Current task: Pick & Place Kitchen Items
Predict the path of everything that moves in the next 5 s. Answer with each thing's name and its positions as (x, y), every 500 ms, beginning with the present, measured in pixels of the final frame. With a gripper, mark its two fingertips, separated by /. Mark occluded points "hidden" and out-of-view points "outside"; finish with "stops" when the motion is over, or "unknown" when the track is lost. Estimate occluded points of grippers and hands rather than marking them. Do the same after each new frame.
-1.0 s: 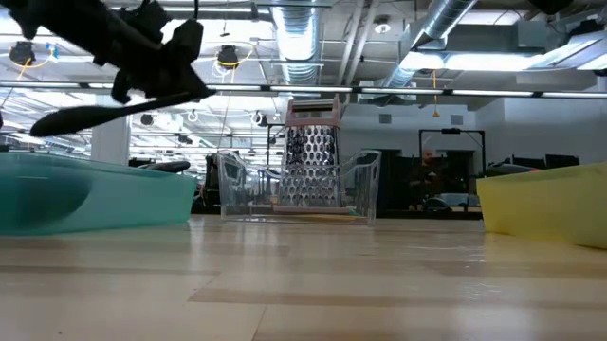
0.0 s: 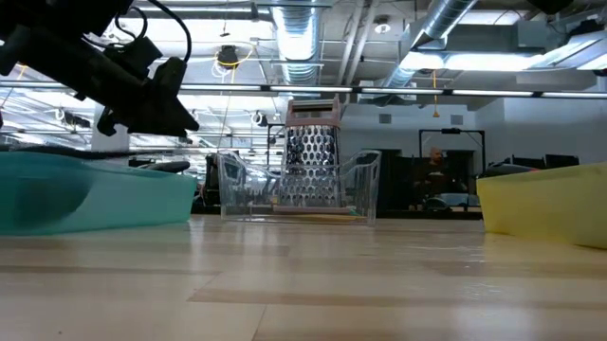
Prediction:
robot's left gripper: (187, 128)/(196, 124) (183, 122)/(202, 111) (198, 25)/(197, 6) outside outside outside outside outside (131, 25)/(131, 25) (121, 24)/(120, 23) (128, 43)/(128, 43)
robot's right gripper: outside outside outside outside outside outside outside outside (473, 8)/(473, 8) outside (527, 7)/(527, 7)

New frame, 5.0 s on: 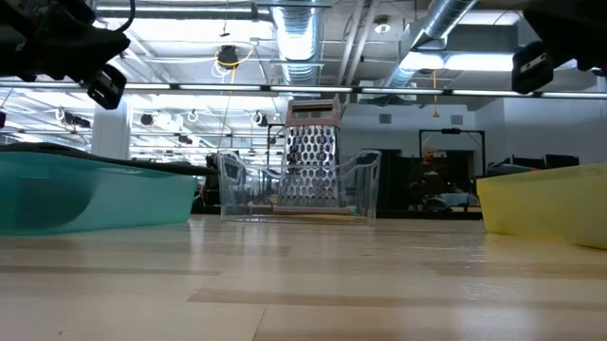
robot's left gripper: (128, 43)/(128, 43) (132, 59)/(131, 59) (166, 95)/(166, 95) (161, 83)/(161, 83) (151, 66)/(151, 66) (155, 62)/(154, 61) stops
robot's right gripper: (527, 7)/(527, 7) (517, 26)/(517, 26) (502, 52)/(500, 55) (502, 53)/(500, 55) stops

